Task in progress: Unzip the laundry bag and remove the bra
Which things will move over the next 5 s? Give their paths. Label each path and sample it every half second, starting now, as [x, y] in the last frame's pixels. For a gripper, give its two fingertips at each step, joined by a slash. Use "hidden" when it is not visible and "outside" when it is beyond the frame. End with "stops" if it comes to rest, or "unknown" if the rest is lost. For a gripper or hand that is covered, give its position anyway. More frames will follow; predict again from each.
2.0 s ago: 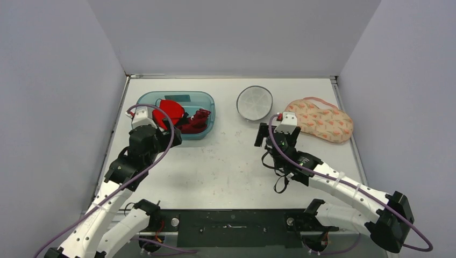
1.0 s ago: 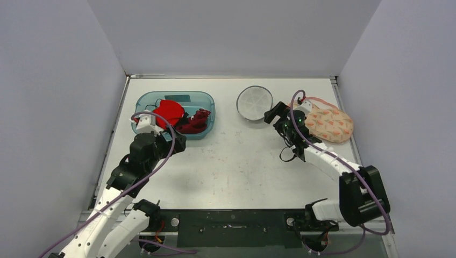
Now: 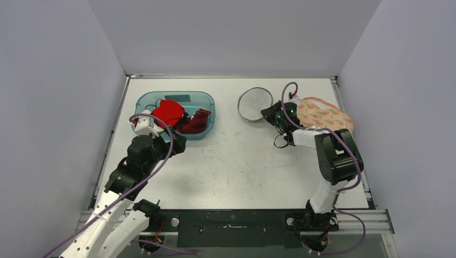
round white mesh laundry bag: [255, 104] [257, 115] [258, 136] [256, 149] [256, 151] [256, 152] [253, 152] [242, 147] stops
robot's left gripper: [167, 143]/[185, 137] [173, 141]/[189, 135] [215, 154]/[228, 155] [227, 164]/[240, 163] [236, 163]/[247, 161] [243, 162]/[246, 162] [240, 162]/[240, 162] [234, 157]/[234, 157] [233, 156]/[233, 156] [233, 158]/[233, 158] [236, 161]/[236, 161]
robot's right gripper: [262, 111]/[263, 112] [266, 114]/[266, 114] [266, 144]/[266, 144] [266, 155]/[267, 155] [265, 158]/[267, 158] [265, 157]/[268, 159] [265, 159]/[276, 163] [254, 163]/[261, 167] [248, 156]/[252, 160] [245, 156]/[247, 158] [247, 149]/[253, 154]

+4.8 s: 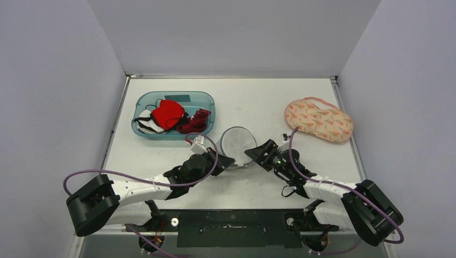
round white mesh laundry bag: [238, 148] [242, 151] [246, 153] [248, 154] [248, 154] [247, 154] [246, 153] [242, 151] [238, 148] stops
robot's left gripper: [234, 160]/[234, 160] [240, 163]/[240, 163] [236, 165]/[246, 161] [238, 170]/[246, 166] [241, 170]/[245, 167] [242, 167]/[242, 167] [241, 164]/[241, 164] [236, 156]/[236, 156] stops
robot's right gripper: [246, 152]/[252, 157] [249, 154]/[252, 156] [255, 157]/[255, 158] [257, 158]/[257, 158] [254, 159]/[254, 159] [252, 158]/[257, 162] [247, 160]/[259, 158] [251, 162]/[264, 159] [241, 168]/[248, 166] [240, 160]/[247, 158] [240, 161]/[246, 159]

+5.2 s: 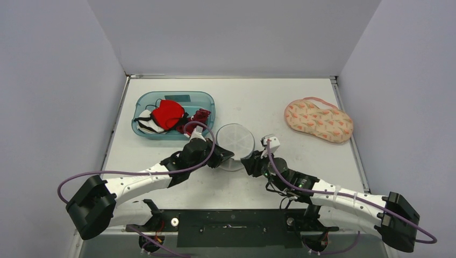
robot's right gripper: [242, 160]/[246, 159] [243, 161]/[245, 160] [244, 161]/[244, 161] [247, 160]/[248, 160] [242, 163]/[255, 158] [242, 160]/[246, 158] [240, 159]/[244, 158] [241, 158]/[243, 158] [242, 158]/[243, 158] [245, 159]/[246, 159] [254, 156]/[254, 156]

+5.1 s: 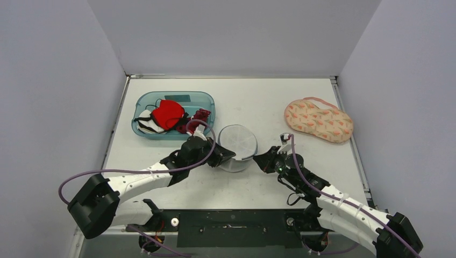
round white mesh laundry bag: [237, 148] [253, 143] [254, 143] [254, 143] [253, 143] [254, 145] [253, 145] stops
robot's left gripper: [235, 154]/[235, 154] [240, 144]/[244, 141] [230, 152]/[243, 144] [237, 157]/[247, 150] [243, 156]/[246, 153] [245, 154]/[245, 154] [243, 151]/[243, 151] [231, 146]/[244, 140] [235, 163]/[248, 155] [238, 159]/[243, 155] [241, 154]/[241, 154]
robot's right gripper: [254, 157]/[255, 157] [257, 162]/[257, 162] [253, 162]/[253, 162] [248, 164]/[248, 164] [248, 164]/[249, 164] [255, 164]/[256, 164] [263, 164]/[263, 164] [257, 164]/[258, 164] [251, 164]/[251, 164] [247, 166]/[247, 166] [252, 165]/[253, 165]

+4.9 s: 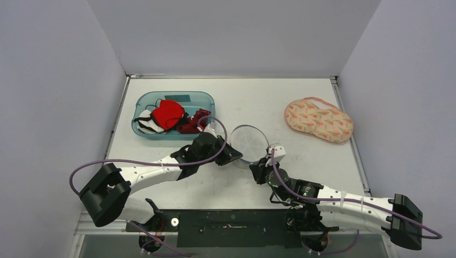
robot's left gripper: [242, 155]/[242, 155] [239, 152]/[239, 152] [236, 144]/[236, 144] [226, 144]/[241, 137] [227, 160]/[241, 151] [236, 157]/[242, 152] [240, 152]/[240, 152] [239, 149]/[239, 149] [238, 137]/[247, 133] [227, 153]/[241, 147] [234, 158]/[244, 153]
robot's right gripper: [251, 165]/[251, 165] [261, 159]/[261, 159] [256, 163]/[256, 163] [251, 164]/[251, 164] [246, 165]/[246, 165] [243, 166]/[244, 166] [247, 165]/[248, 165] [259, 163]/[259, 163] [252, 164]/[252, 164] [245, 163]/[245, 163] [242, 163]/[242, 163]

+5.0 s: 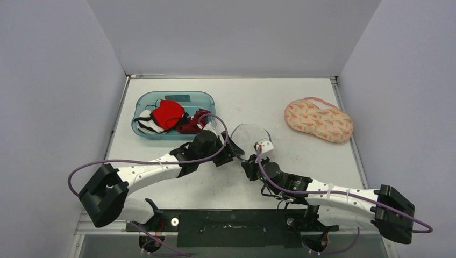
robot's left gripper: [234, 158]/[243, 153] [240, 152]/[240, 152] [239, 150]/[239, 150] [239, 140]/[245, 138] [226, 158]/[241, 152] [238, 159]/[250, 153] [243, 152]/[243, 152] [242, 151]/[242, 150] [245, 138]/[246, 138] [228, 149]/[243, 143] [233, 158]/[247, 152]
robot's right gripper: [242, 163]/[242, 163] [245, 163]/[245, 163] [260, 160]/[261, 160] [253, 167]/[253, 167] [246, 166]/[247, 166] [245, 166]/[245, 166] [248, 165]/[249, 164] [260, 165]/[260, 165] [256, 164]/[257, 164] [248, 166]/[248, 166] [242, 166]/[242, 166]

